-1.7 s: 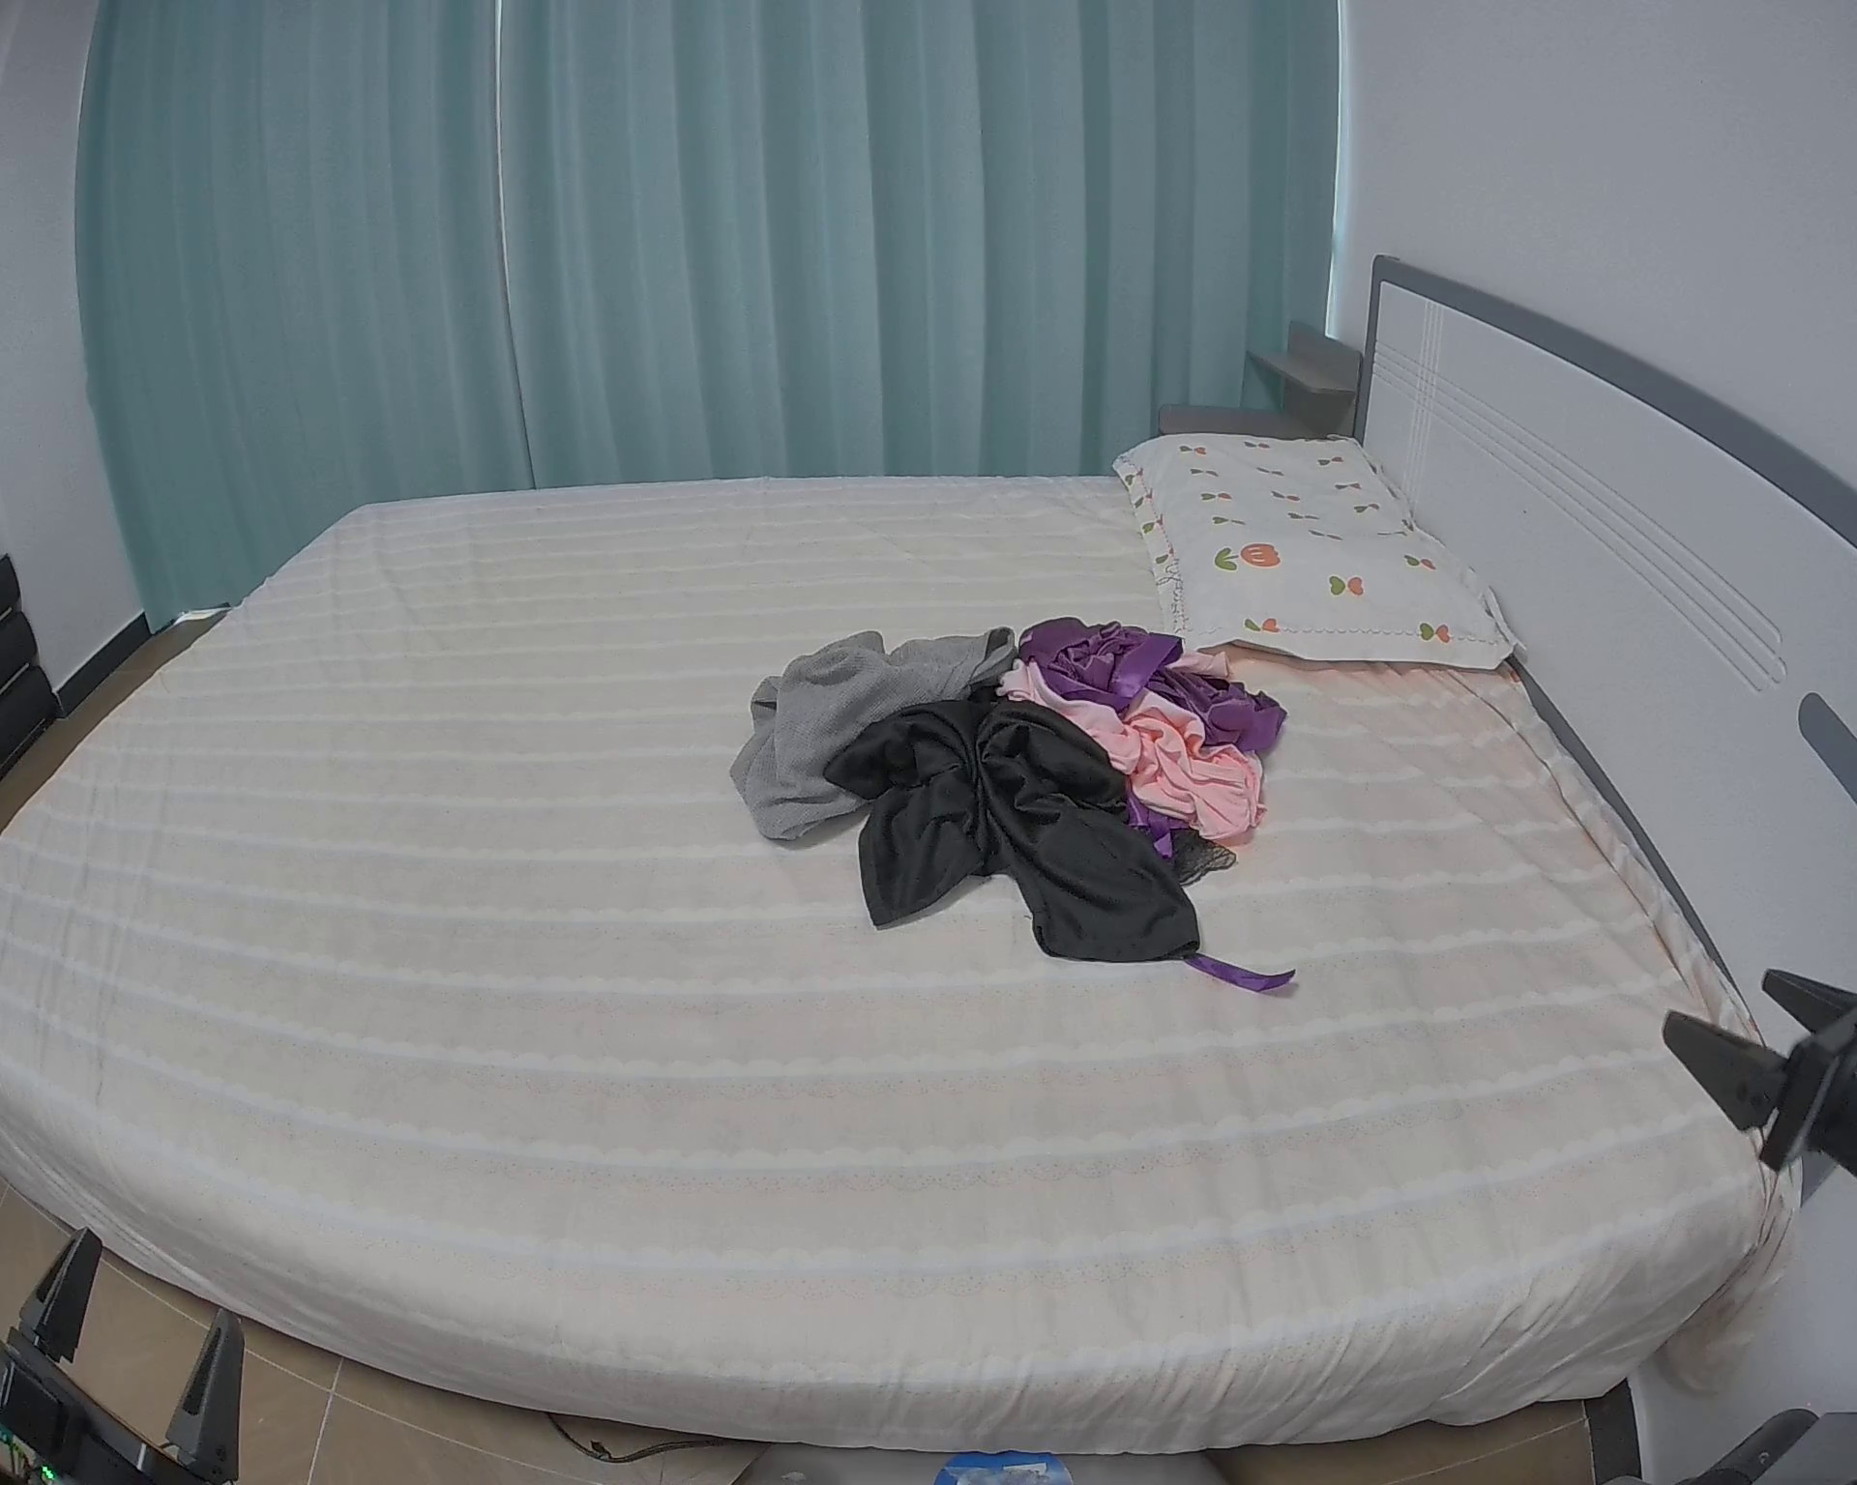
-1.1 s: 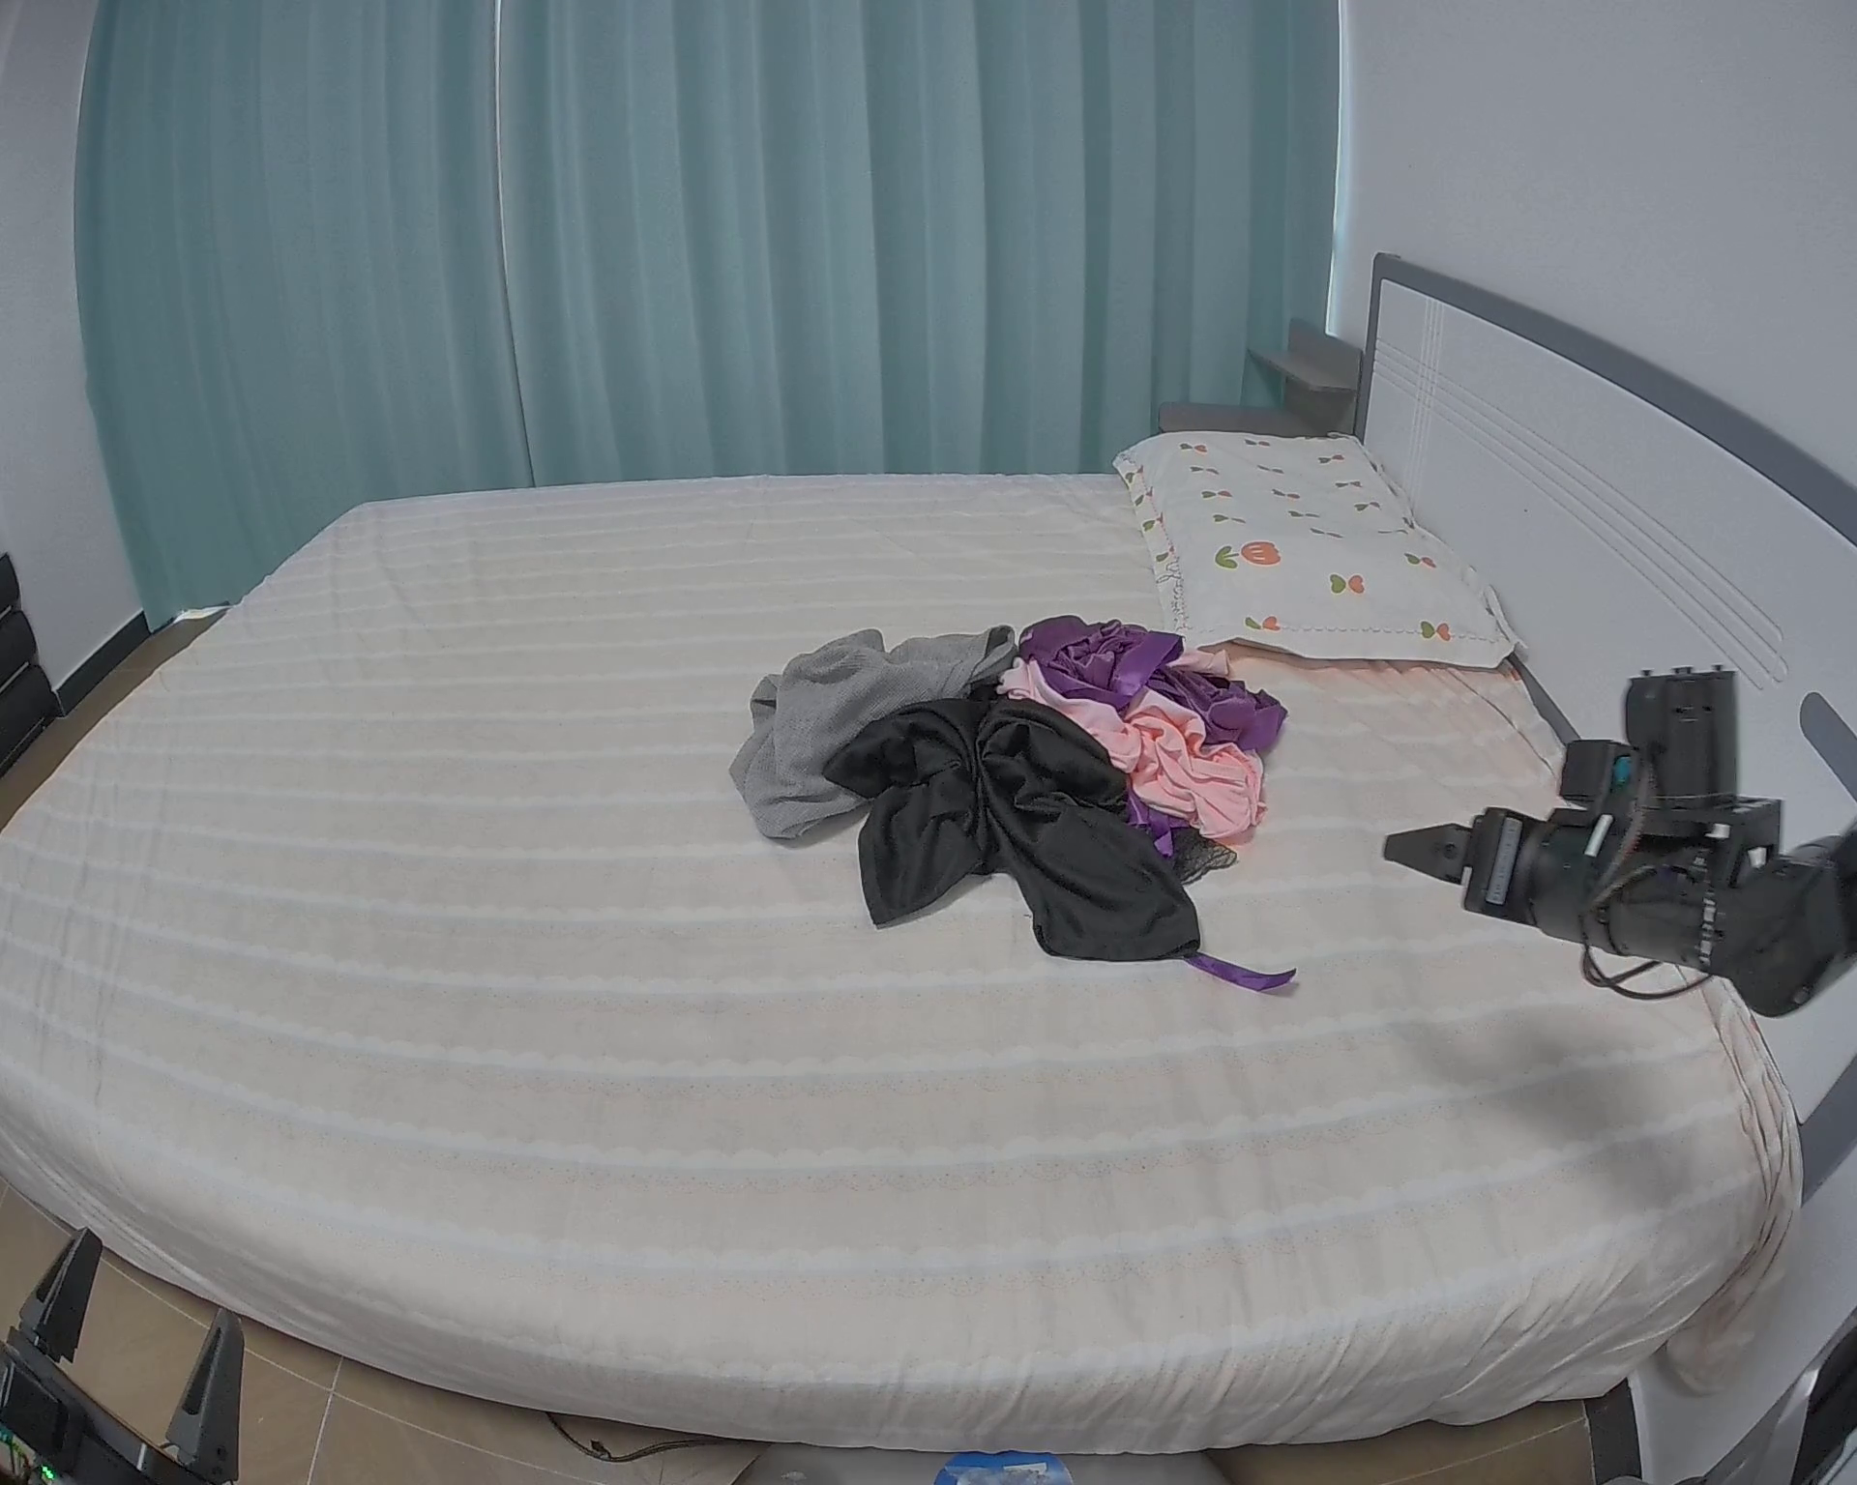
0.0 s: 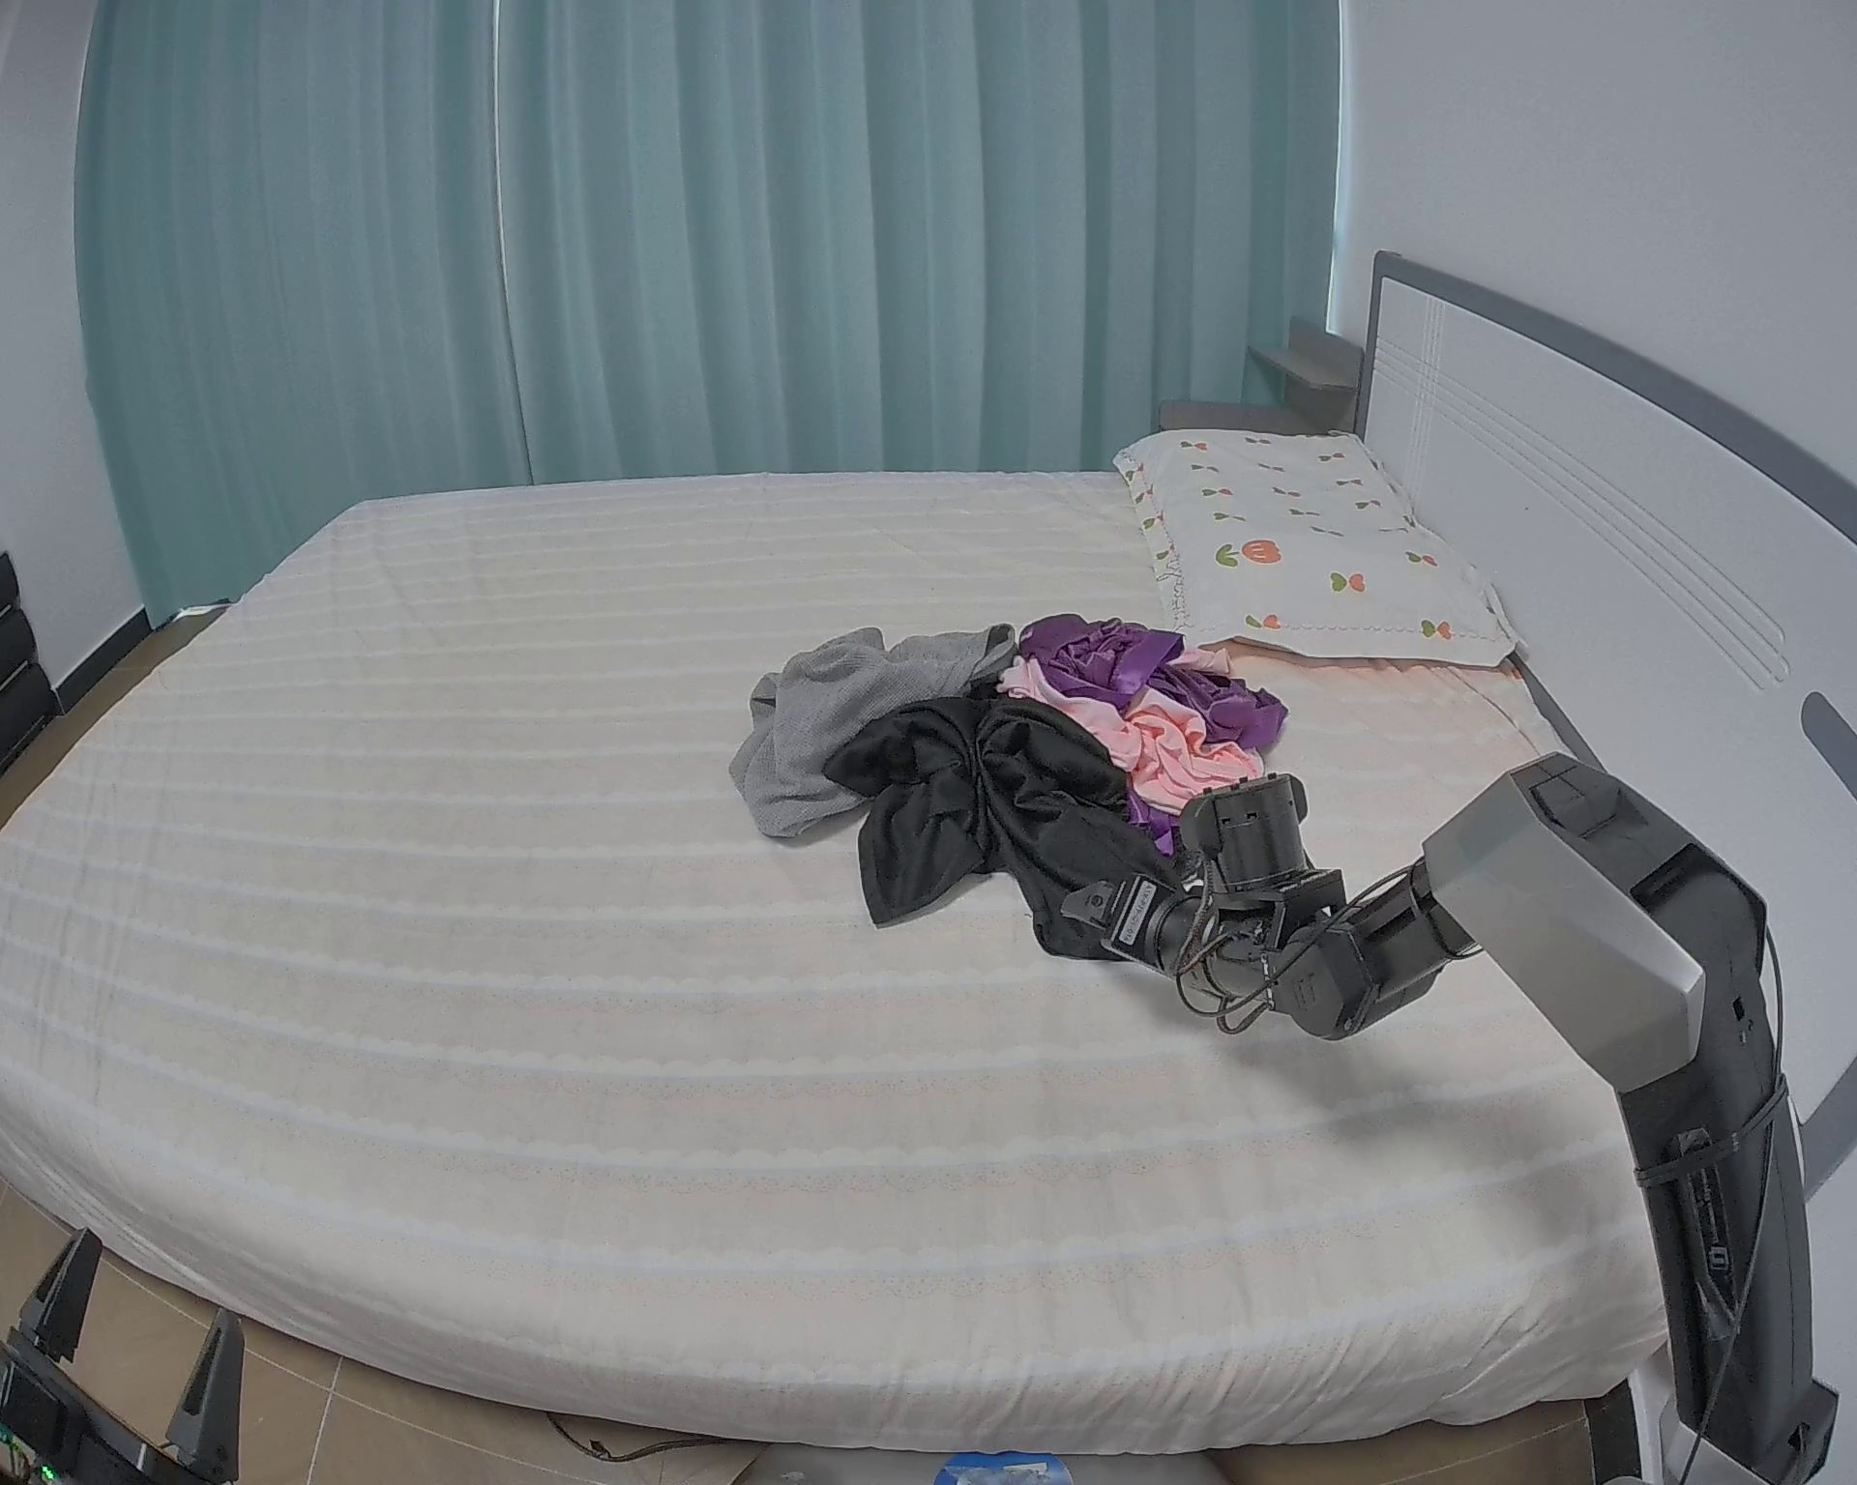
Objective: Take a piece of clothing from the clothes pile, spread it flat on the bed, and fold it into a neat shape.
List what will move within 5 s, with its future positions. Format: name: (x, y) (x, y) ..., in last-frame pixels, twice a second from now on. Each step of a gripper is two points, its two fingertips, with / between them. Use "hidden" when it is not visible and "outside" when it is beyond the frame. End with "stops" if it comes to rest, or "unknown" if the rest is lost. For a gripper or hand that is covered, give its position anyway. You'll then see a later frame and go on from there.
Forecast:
black sleeveless shirt: (1013, 821) (1012, 821) (1011, 821) (1010, 821) (1015, 840) (1021, 859) (1045, 877) (1105, 867) (1137, 860) (1130, 858) (1123, 856)
robot's left gripper: (99, 1238)/(231, 1316) (99, 1238)/(231, 1316) (99, 1238)/(231, 1316) (99, 1238)/(231, 1316) (99, 1238)/(231, 1316) (99, 1238)/(231, 1316) (99, 1238)/(231, 1316) (102, 1238)/(237, 1321) (43, 1162)/(154, 1266) (262, 1181)/(380, 1287) (528, 1193)/(655, 1280)
robot's right gripper: (1078, 899)/(1176, 950) (1066, 911)/(1159, 972) (1055, 892)/(1141, 960) (1078, 895)/(1101, 914) (1084, 940)/(1090, 945) (1120, 975)/(1126, 980) (1160, 862)/(1168, 866) (1229, 680)/(1236, 686) (1241, 586)/(1247, 593) (1210, 574)/(1217, 582) (1204, 571)/(1211, 578)

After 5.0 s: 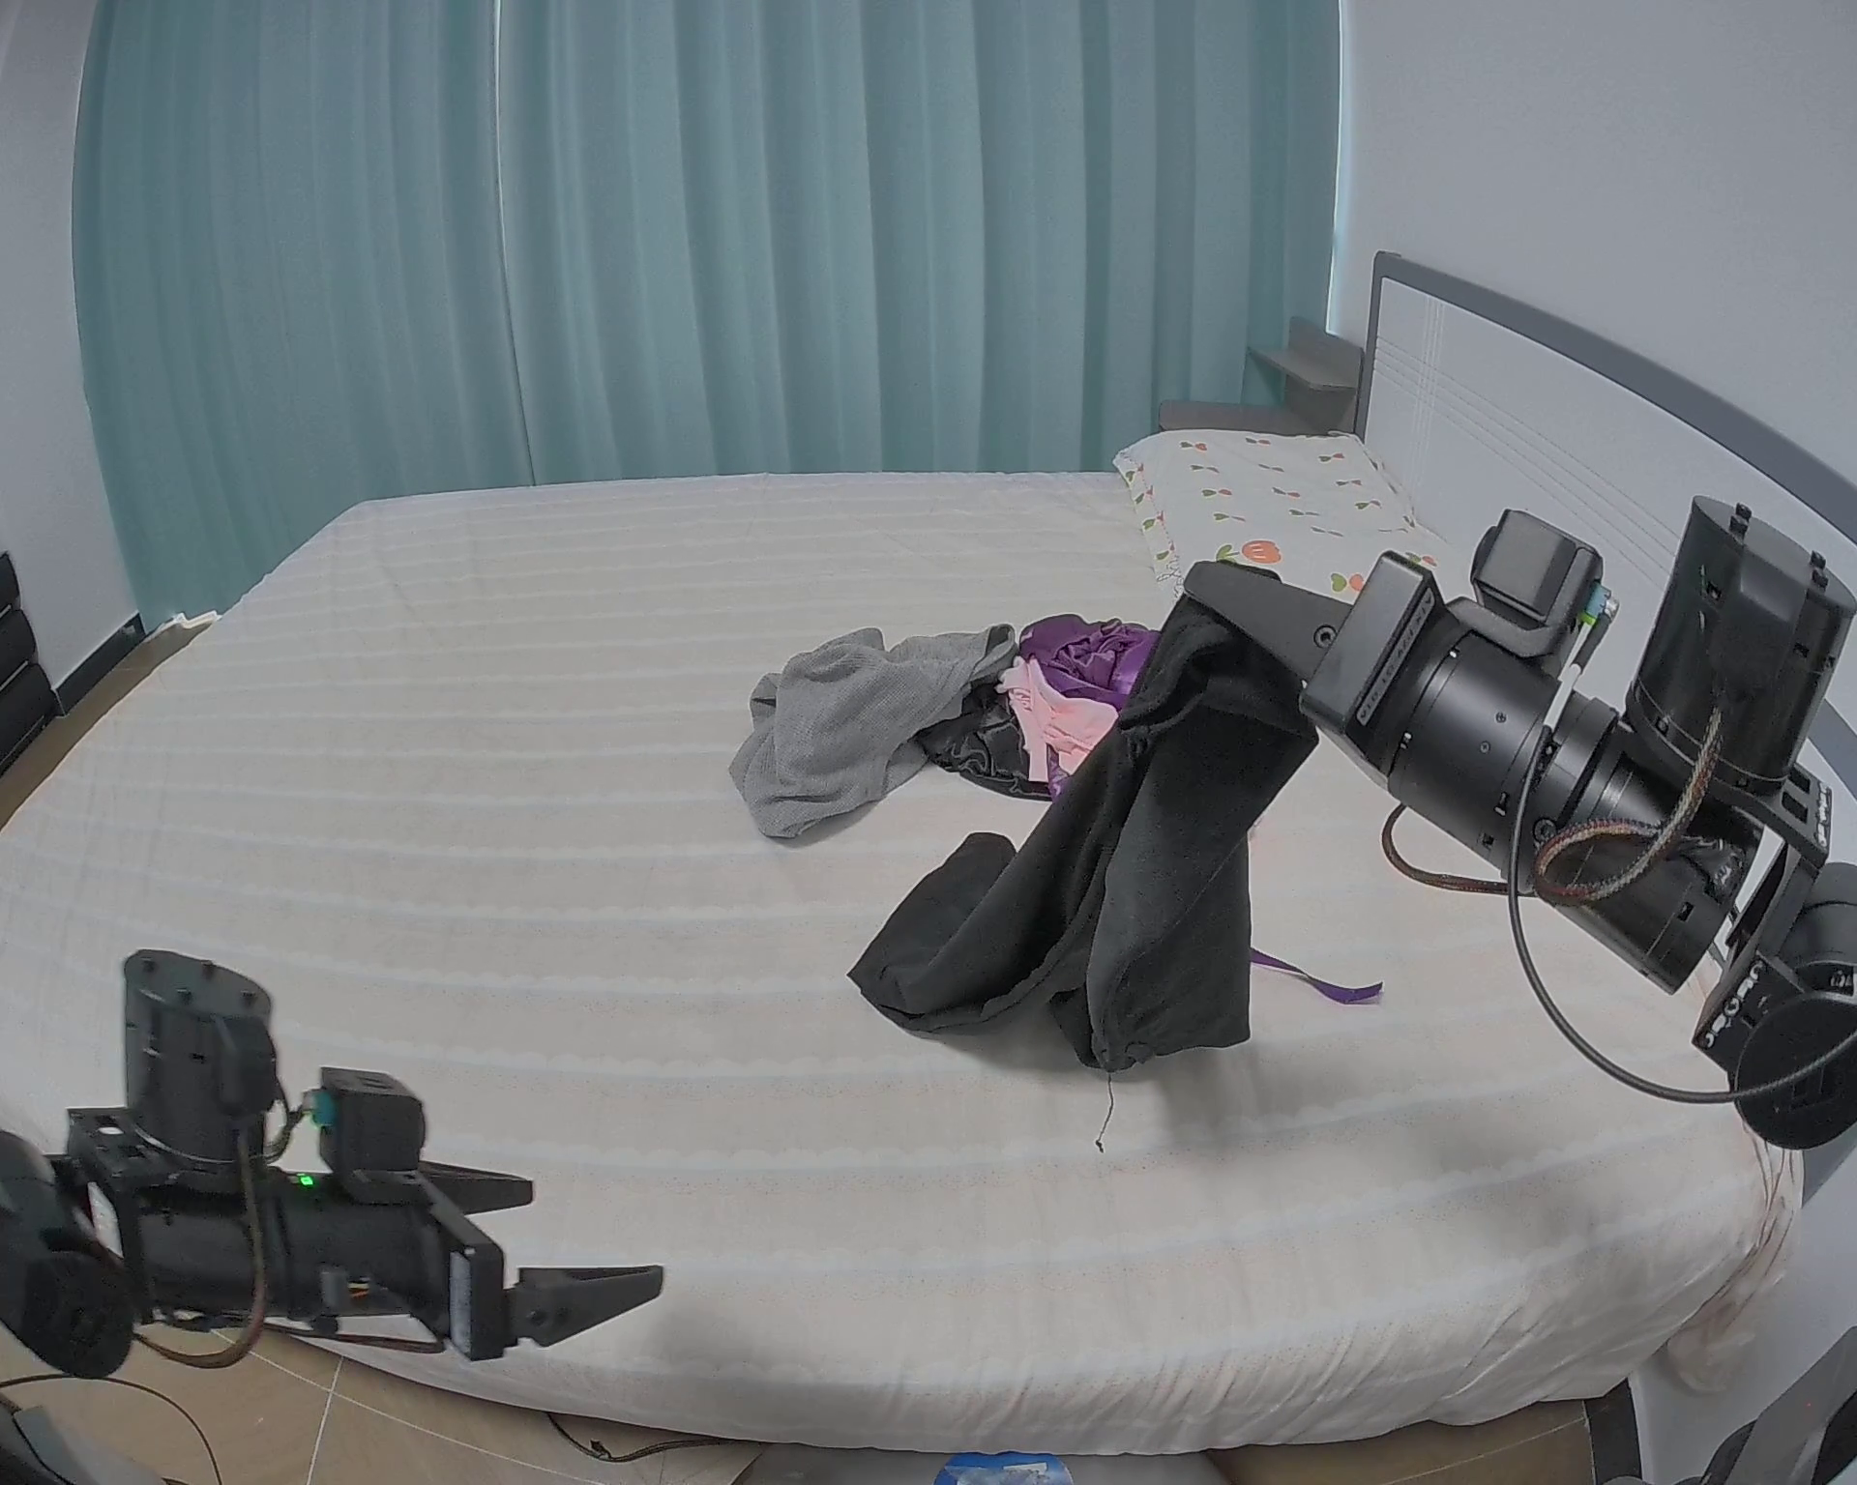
black sleeveless shirt: (1123, 856) (1126, 847) (1126, 841) (1138, 842) (1150, 844) (1141, 848) (1062, 825) (1027, 906) (1032, 1012) (1021, 1018) (1018, 1005)
robot's left gripper: (528, 1193)/(655, 1280) (754, 1145)/(893, 1198) (864, 1072)/(994, 1108) (890, 1008)/(1013, 1032) (934, 1032)/(940, 1033) (859, 938)/(866, 938) (634, 659)/(641, 655) (646, 763)/(652, 758) (741, 931)/(748, 927) (743, 1008)/(750, 1005) (742, 998)/(749, 994)
robot's right gripper: (1204, 571)/(1211, 578) (1207, 553)/(1214, 560) (1209, 540)/(1216, 548) (1222, 522)/(1229, 530) (1257, 527)/(1263, 535) (1286, 528)/(1292, 535) (1354, 338)/(1359, 346) (1275, 637)/(1280, 644) (1238, 809)/(1244, 814) (1238, 846)/(1244, 851) (1230, 850)/(1236, 855)

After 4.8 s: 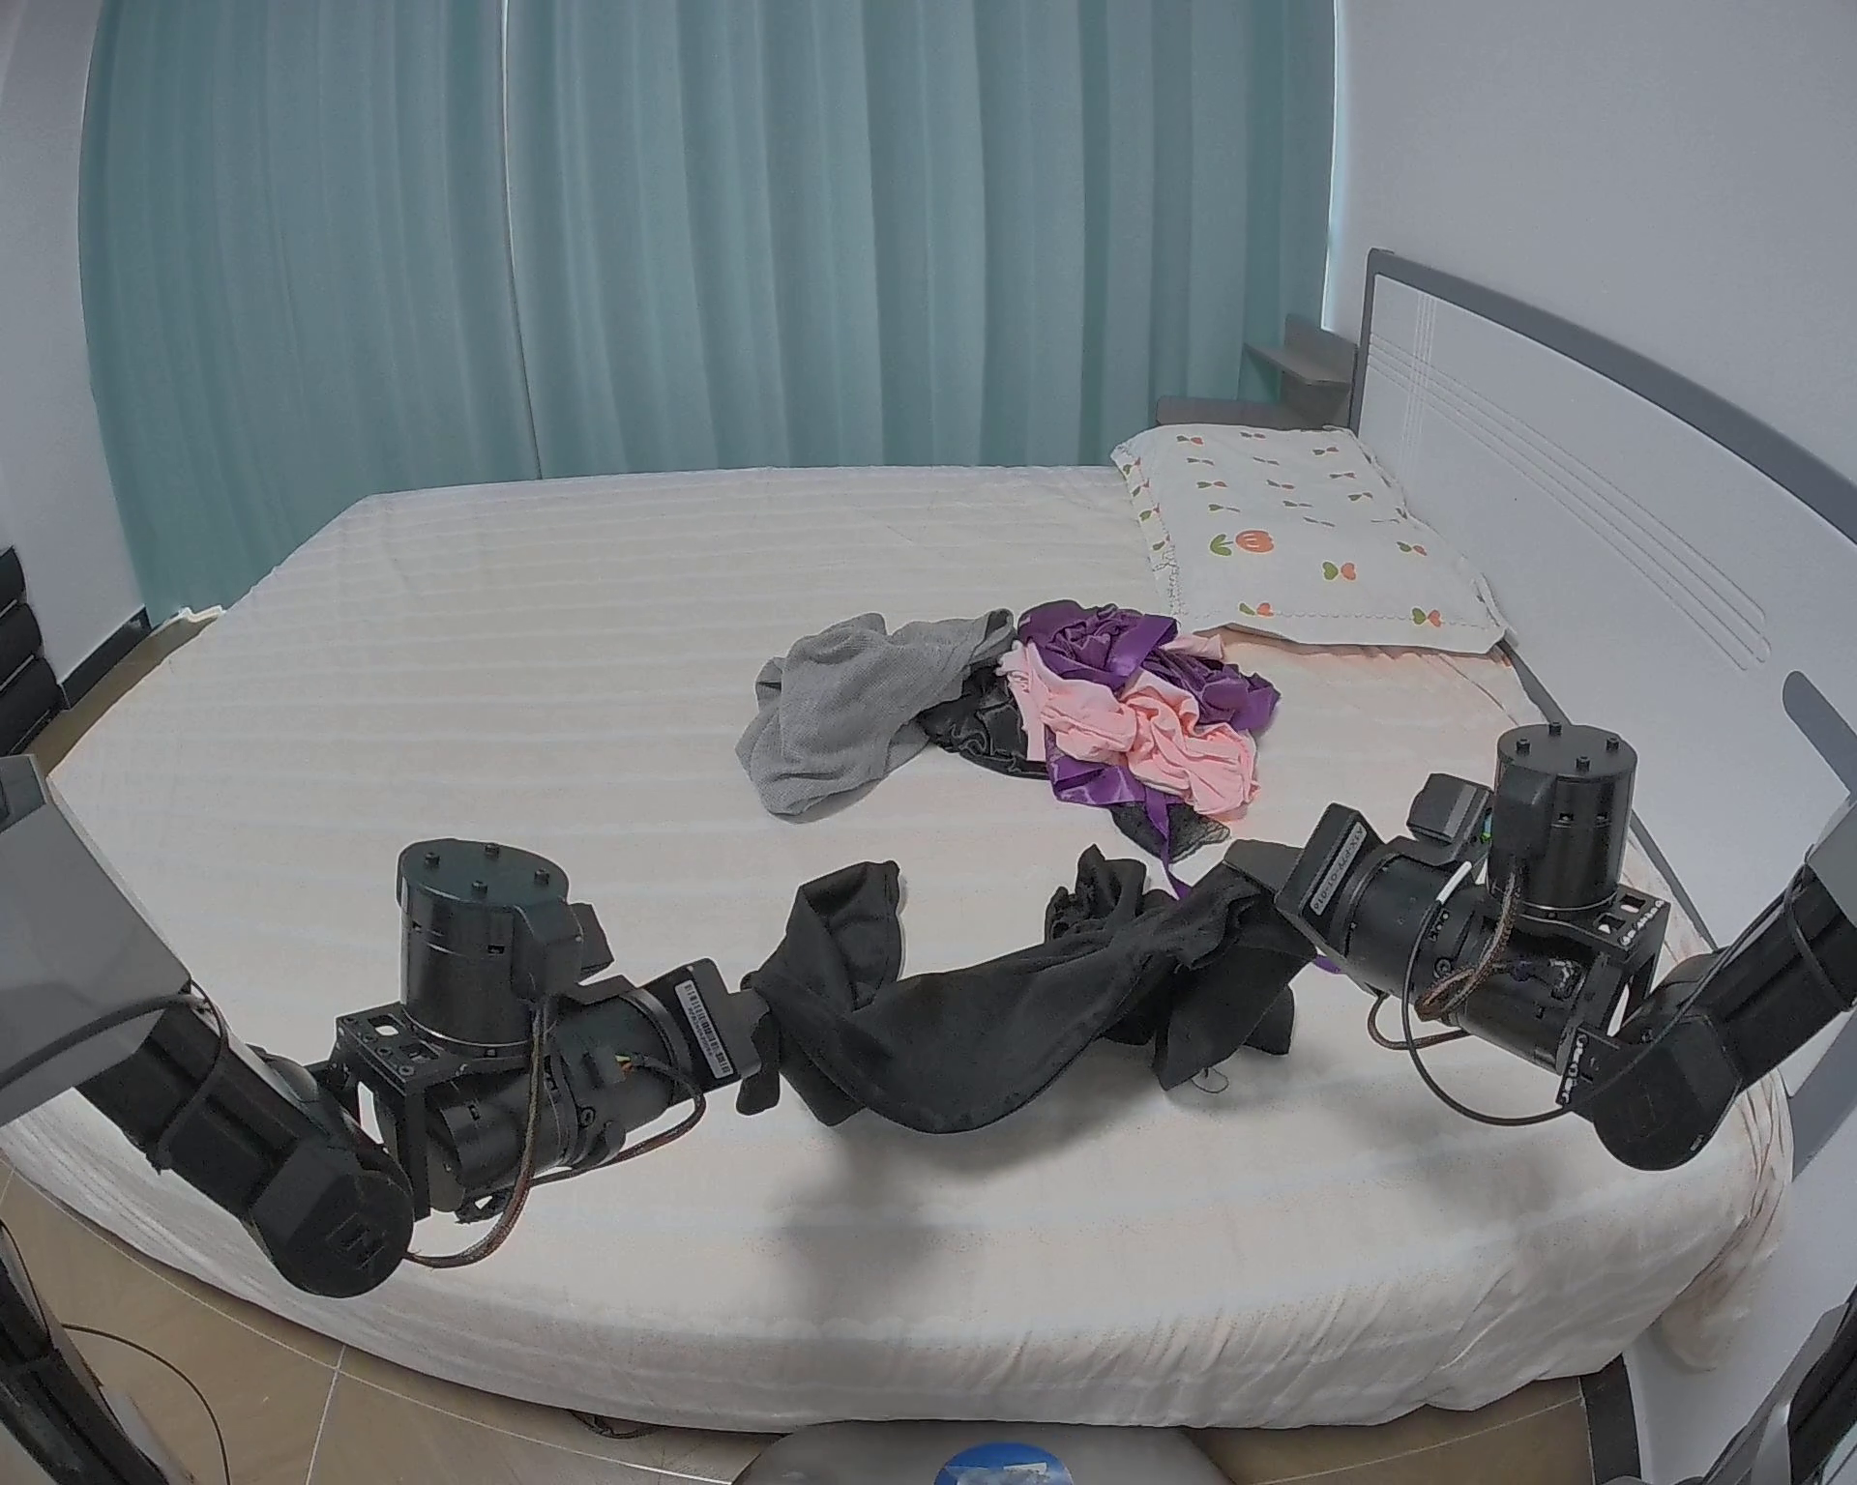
black sleeveless shirt: (1021, 1009) (1024, 1002) (1058, 1001) (1097, 999) (1104, 996) (1109, 1000) (1113, 1010) (1117, 1021) (1128, 1034) (1126, 1027) (1092, 1004)
robot's left gripper: (749, 1008)/(756, 1005) (732, 982)/(739, 979) (725, 970)/(732, 966) (721, 963)/(729, 959) (717, 953)/(724, 949) (713, 944)/(720, 941) (710, 945)/(718, 942) (690, 960)/(698, 956) (661, 998)/(668, 994) (581, 981)/(588, 978) (531, 564)/(538, 557)
robot's right gripper: (1236, 849)/(1242, 855) (1223, 852)/(1229, 857) (1230, 834)/(1236, 840) (1237, 813)/(1243, 819) (1241, 803)/(1247, 810) (1244, 796)/(1249, 802) (1240, 802)/(1246, 808) (1259, 803)/(1265, 810) (1352, 827)/(1357, 834) (1526, 742)/(1528, 750) (1651, 283)/(1653, 296)

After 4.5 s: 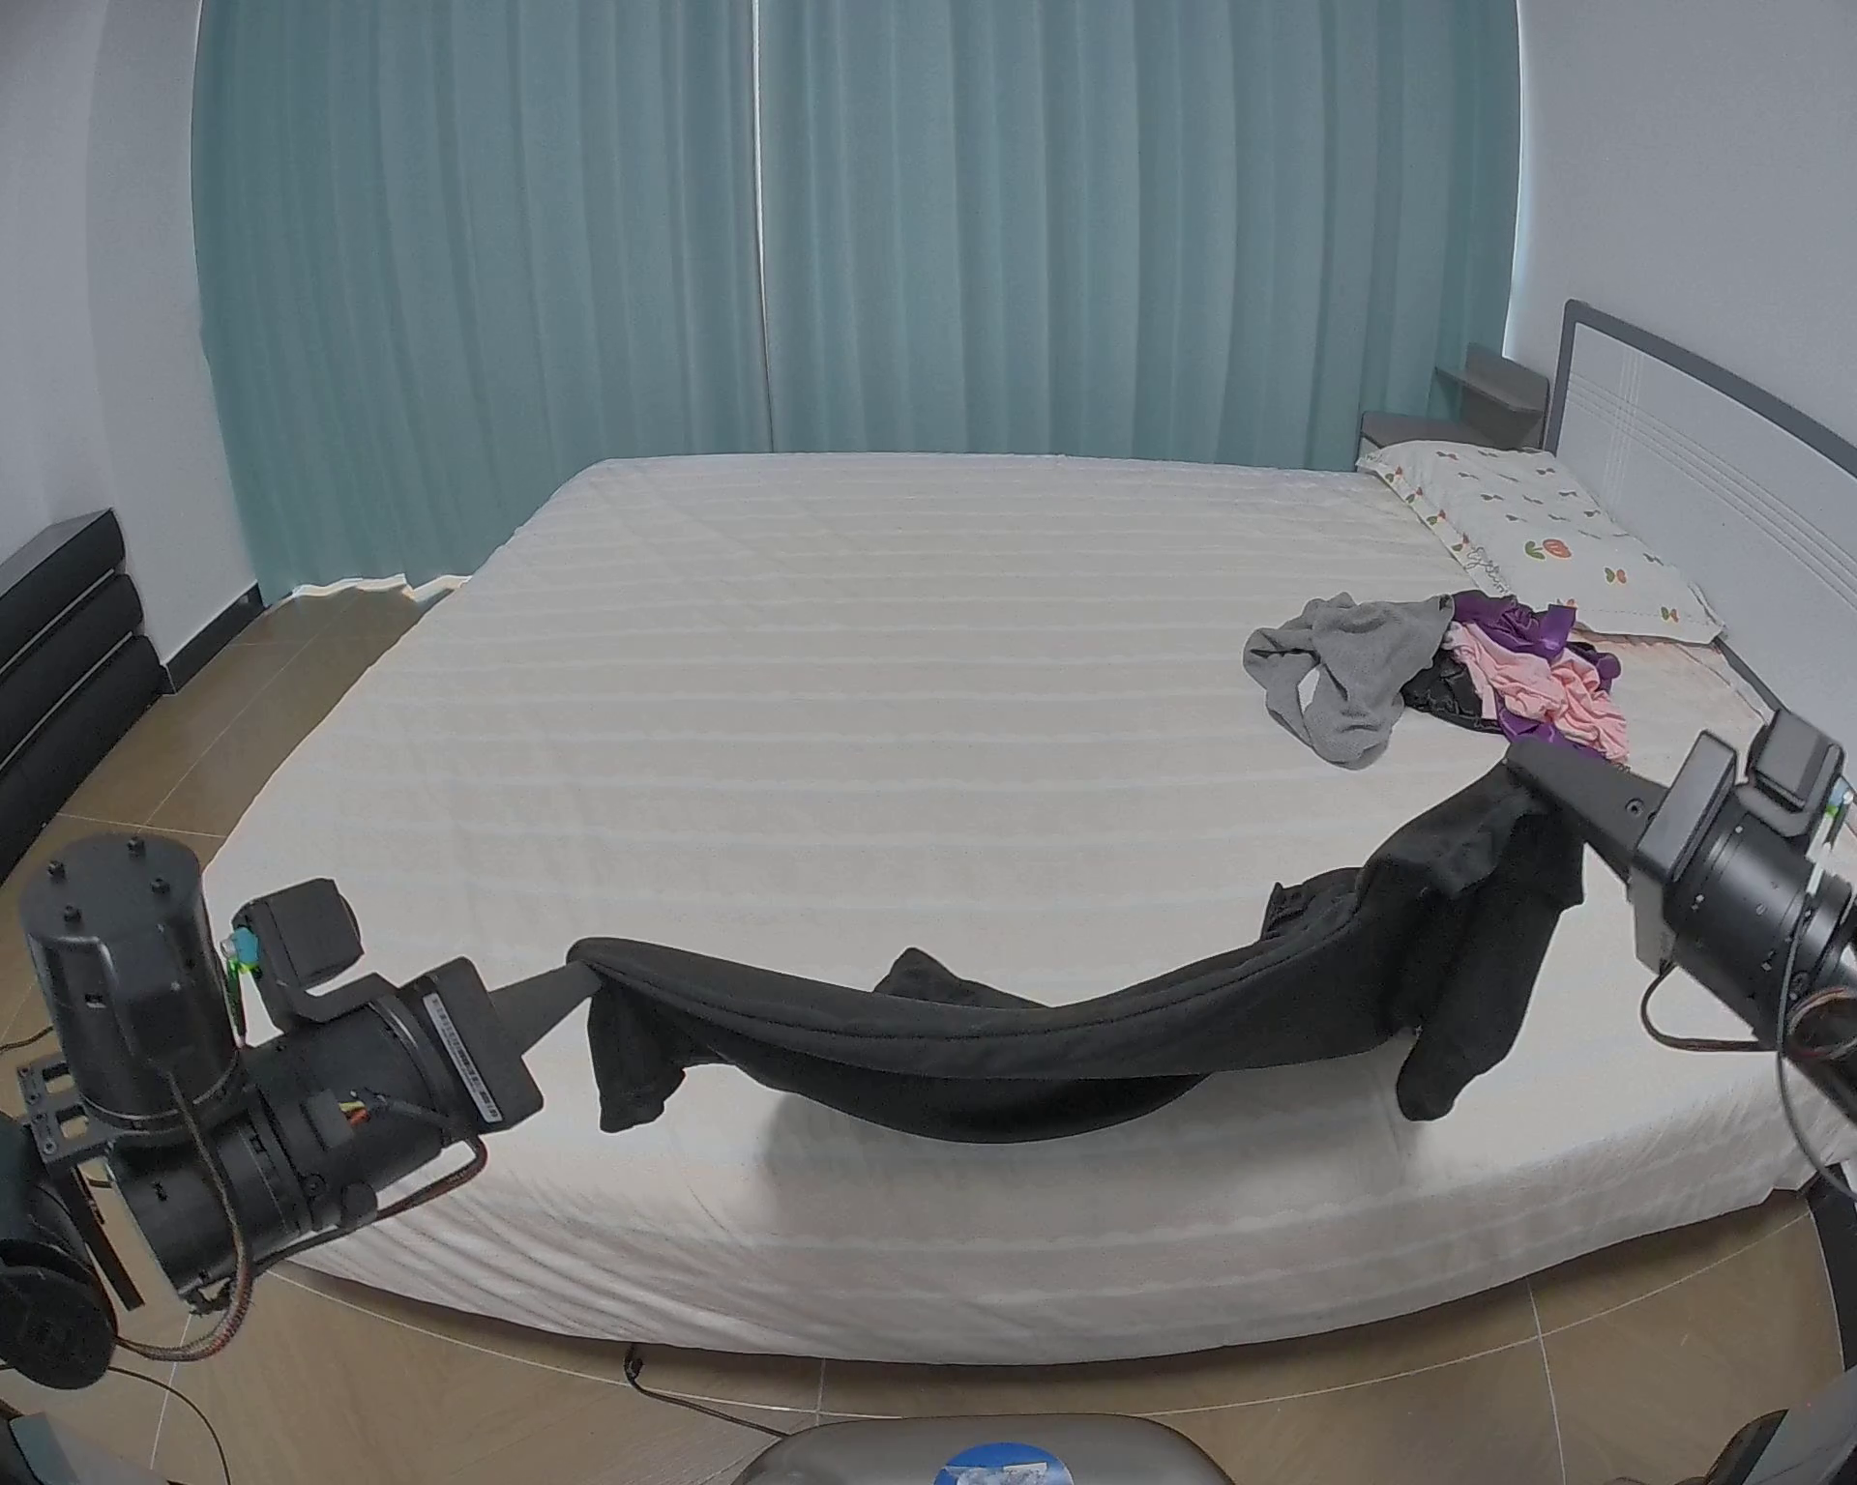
black sleeveless shirt: (1126, 1027) (1092, 1004) (1058, 980) (1024, 957) (1021, 1013) (1019, 1069) (1016, 1125) stops
robot's left gripper: (581, 981)/(588, 978) (531, 564)/(538, 557) (650, 581)/(658, 575) (698, 651)/(704, 646) (747, 708)/(753, 704) (772, 813)/(782, 808) (669, 954)/(771, 905) (609, 936)/(701, 862) (598, 1051)/(675, 950) (628, 1082)/(695, 974) (624, 1091)/(689, 982)
robot's right gripper: (1526, 742)/(1528, 750) (1651, 283)/(1653, 296) (1441, 355)/(1445, 365) (1353, 482)/(1359, 490) (1300, 629)/(1305, 635) (1248, 750)/(1264, 764) (1263, 832)/(1349, 884) (1300, 814)/(1379, 881) (1204, 869)/(1294, 941) (1158, 883)/(1247, 956) (1199, 906)/(1213, 918)

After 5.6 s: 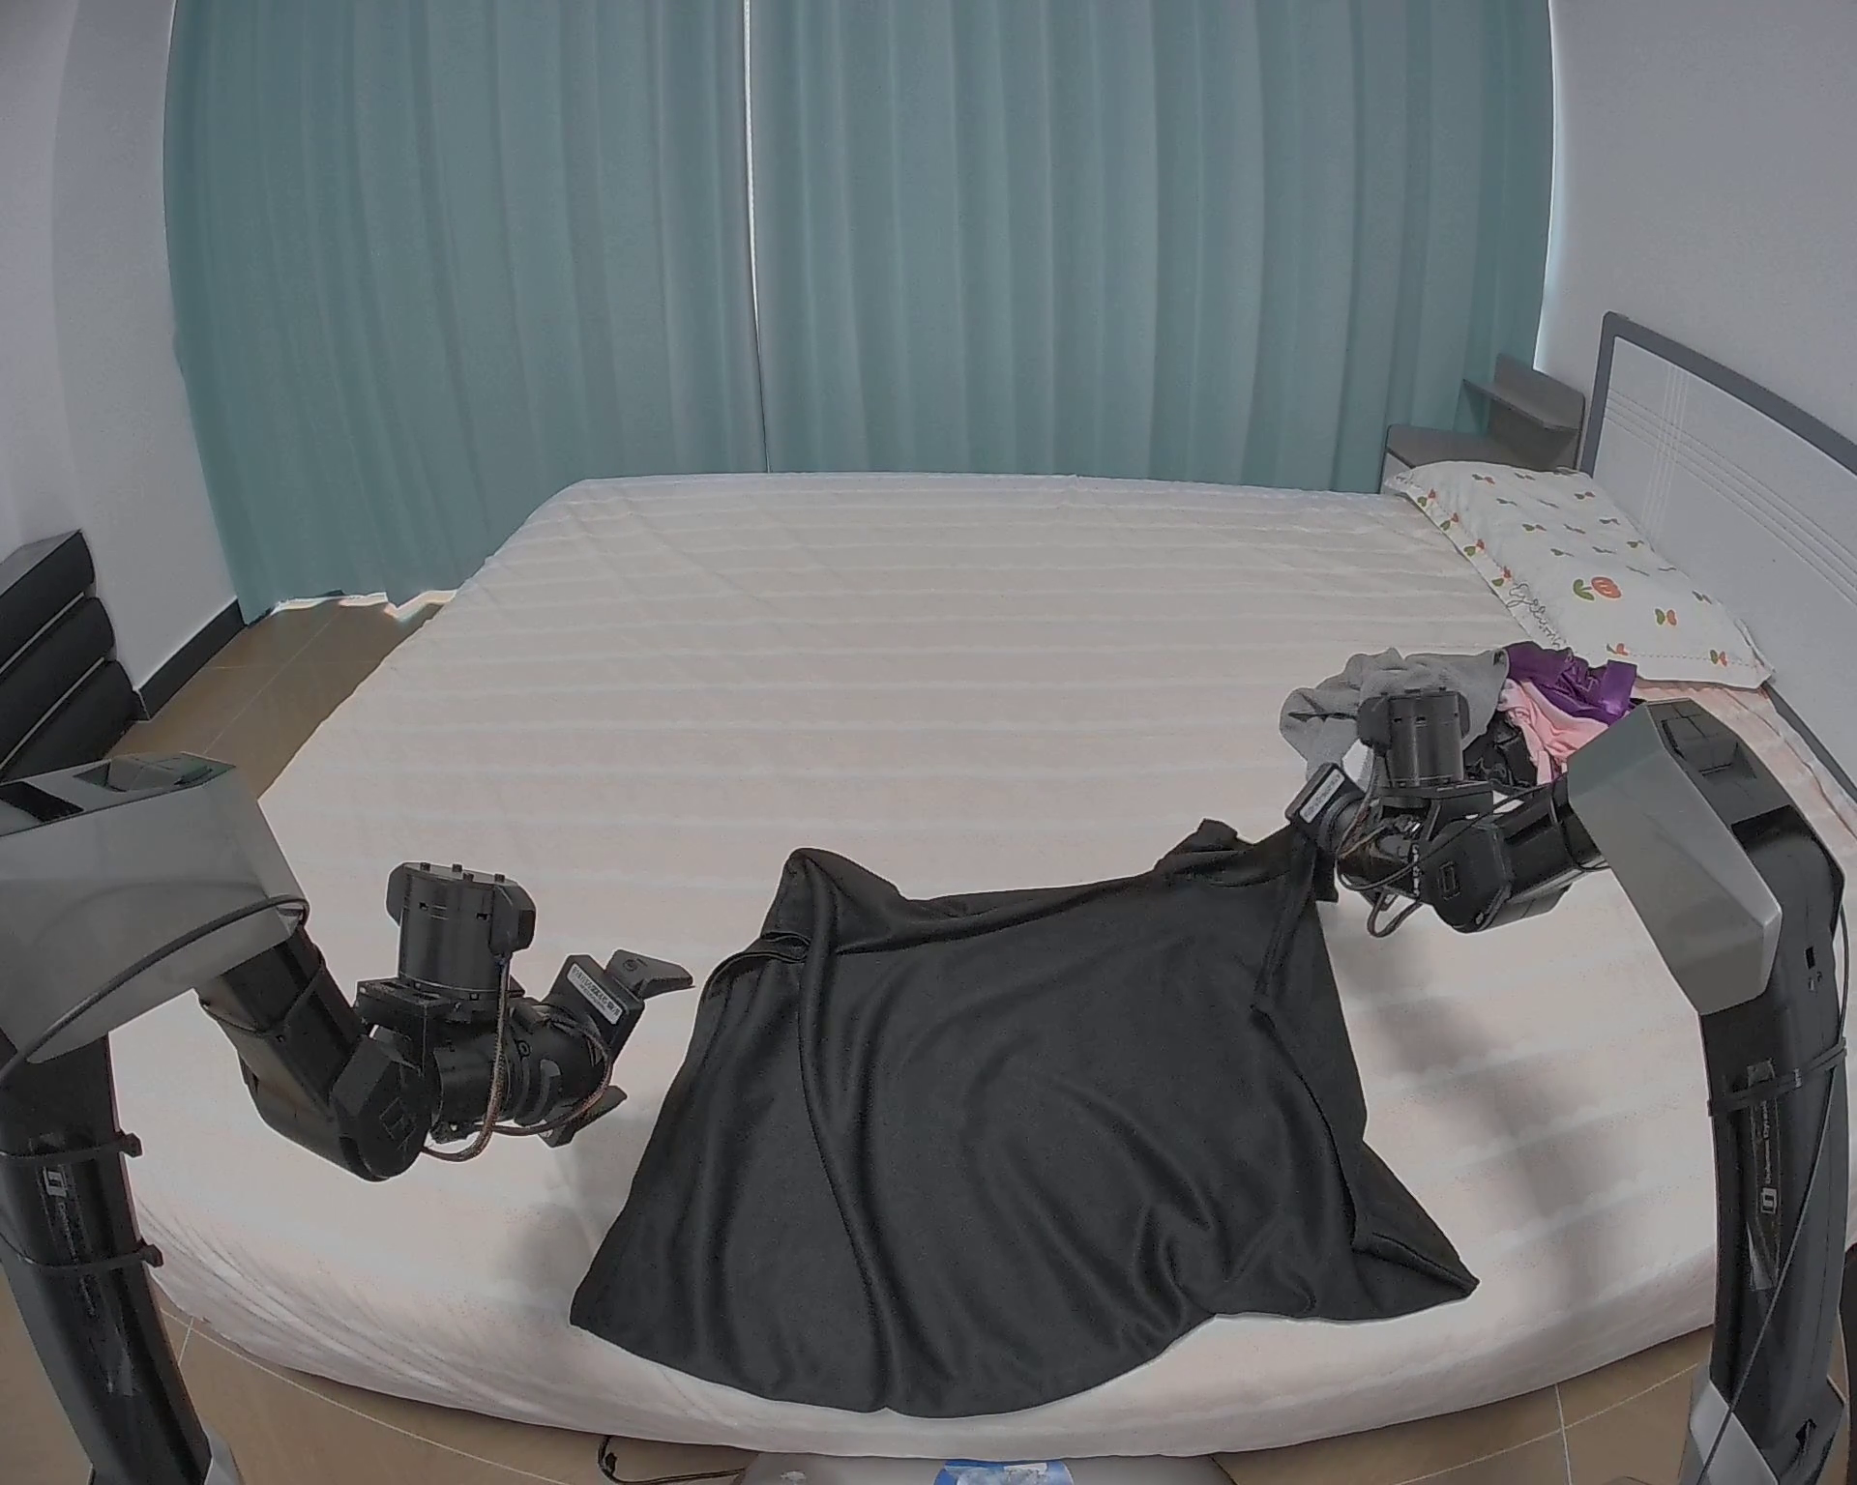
robot's left gripper: (620, 1093)/(685, 984) (621, 1094)/(686, 985) (619, 1099)/(684, 990) (618, 1103)/(684, 994) (618, 1102)/(684, 994) (619, 1098)/(685, 990) (629, 1049)/(692, 941) (701, 963)/(775, 871) (742, 945)/(829, 879) (757, 901)/(764, 895) (633, 825)/(637, 821)
robot's right gripper: (1317, 821)/(1320, 825) (1339, 817)/(1352, 828) (1294, 855)/(1377, 911) (1254, 931)/(1349, 968) (1334, 946)/(1339, 948) (1396, 905)/(1411, 914) (1371, 863)/(1444, 930) (1368, 861)/(1436, 938) (1351, 849)/(1421, 926) (1352, 862)/(1421, 939) (1344, 849)/(1411, 924)

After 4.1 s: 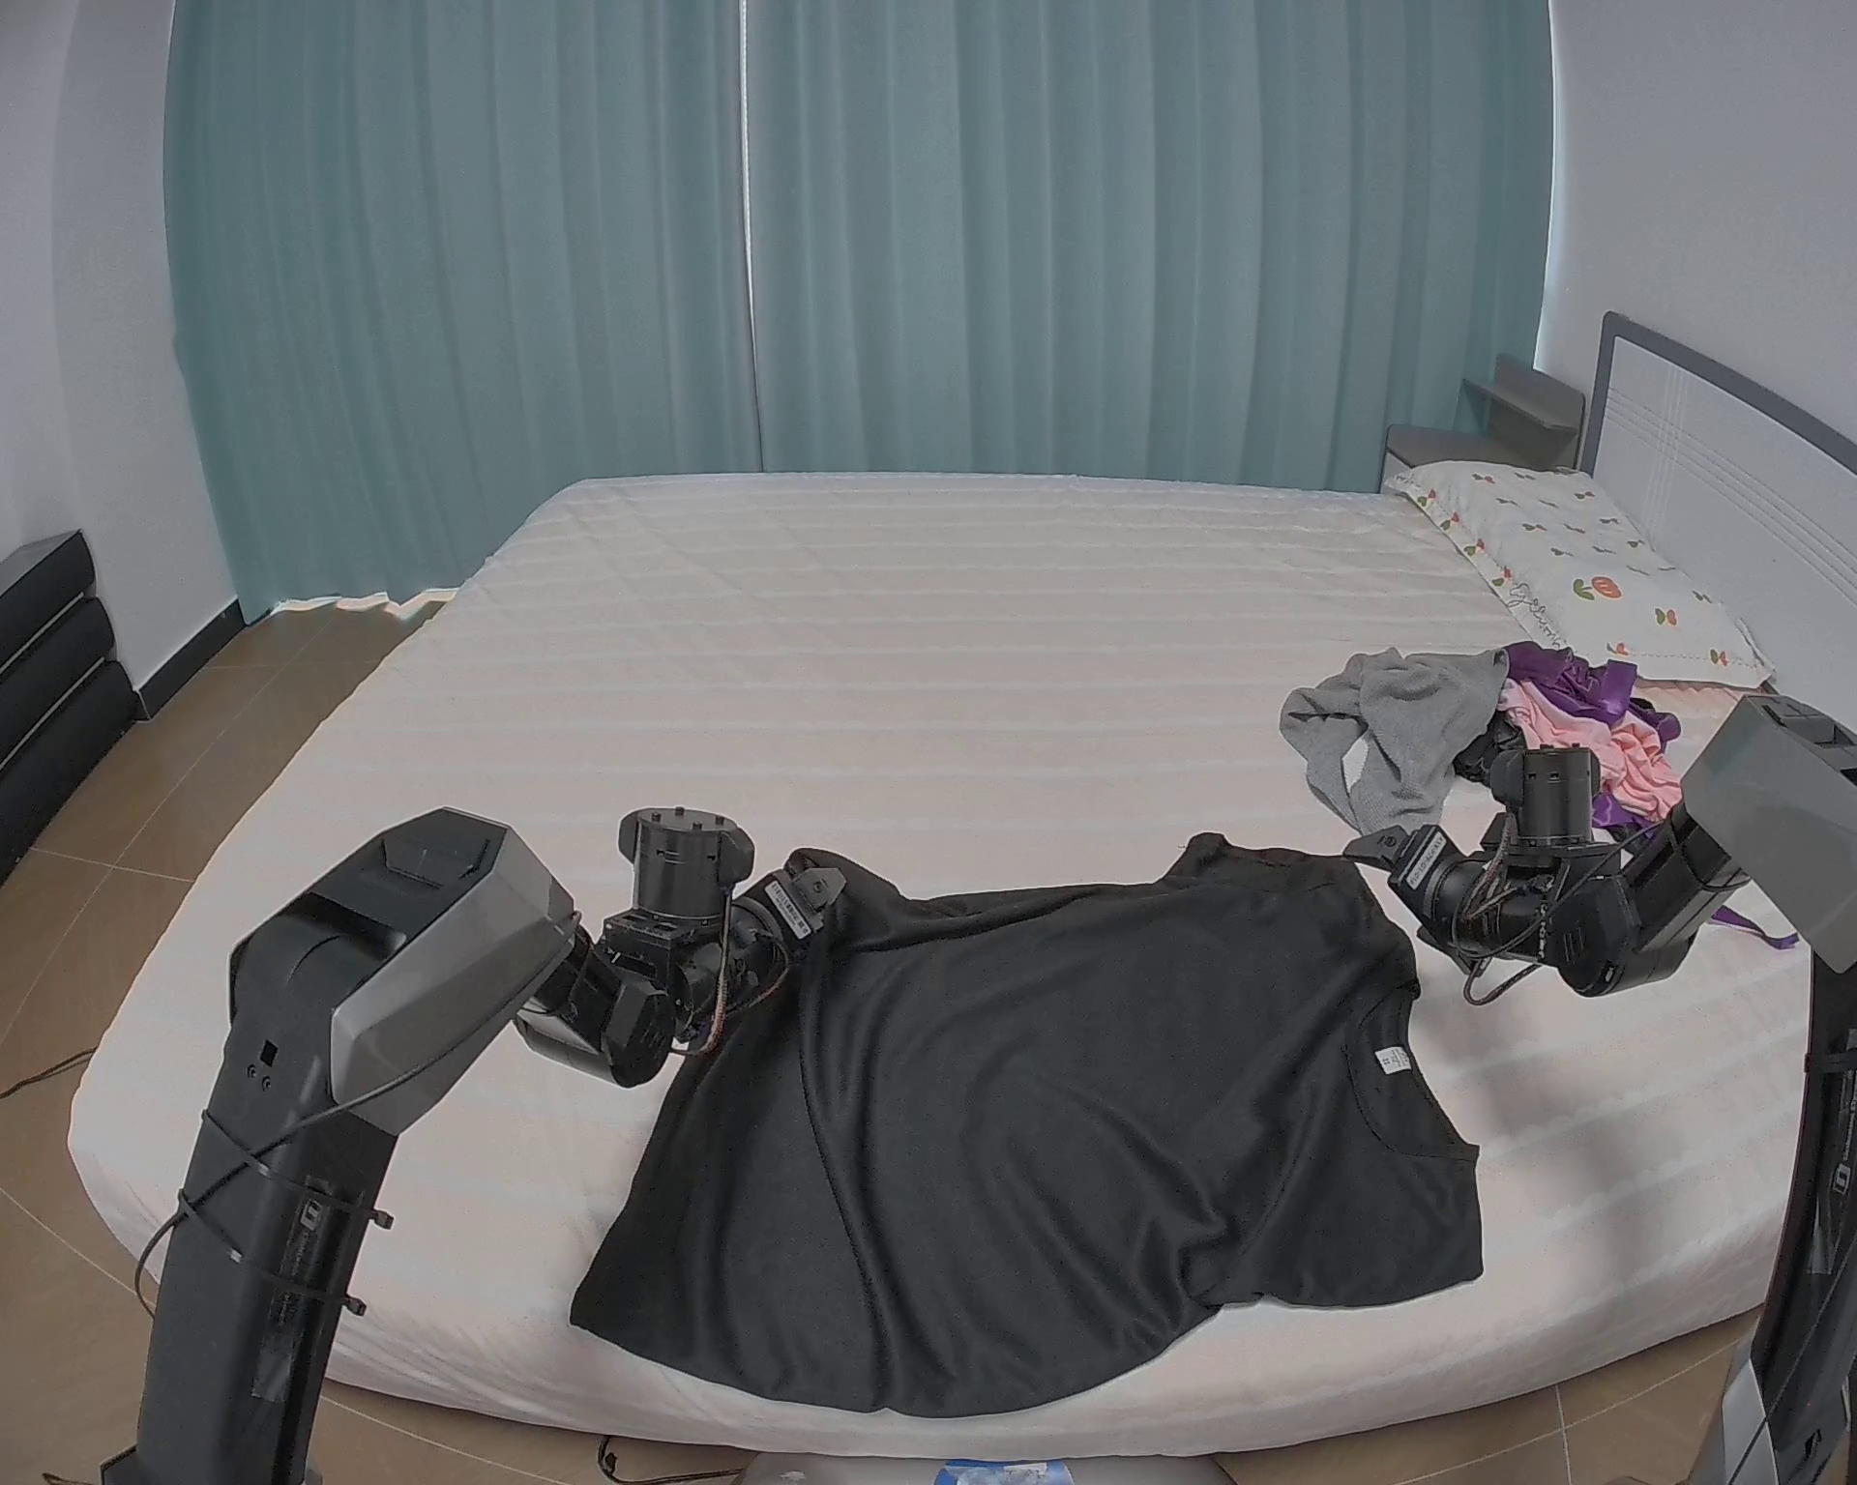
black sleeveless shirt: (1042, 1111) (1042, 1111) (1042, 1111) (1042, 1111) (1042, 1111) (1042, 1111) (1042, 1111) (1035, 1106) (1026, 1098) (1024, 1094) (1013, 1082)
robot's left gripper: (747, 949)/(835, 885) (728, 883)/(733, 879) (631, 826)/(635, 822) (717, 895)/(789, 825) (764, 931)/(841, 860) (750, 930)/(828, 860) (778, 923)/(805, 902) (722, 859)/(727, 855) (668, 817)/(673, 812) (661, 821)/(666, 816) (594, 746)/(598, 741)
robot's right gripper: (1352, 850)/(1422, 928) (1350, 862)/(1419, 939) (1342, 851)/(1410, 926) (1341, 864)/(1408, 938) (1358, 867)/(1424, 942) (1358, 863)/(1424, 938) (1353, 871)/(1421, 943) (1342, 840)/(1410, 910) (1323, 835)/(1390, 900) (1339, 857)/(1343, 861) (1346, 739)/(1349, 743)

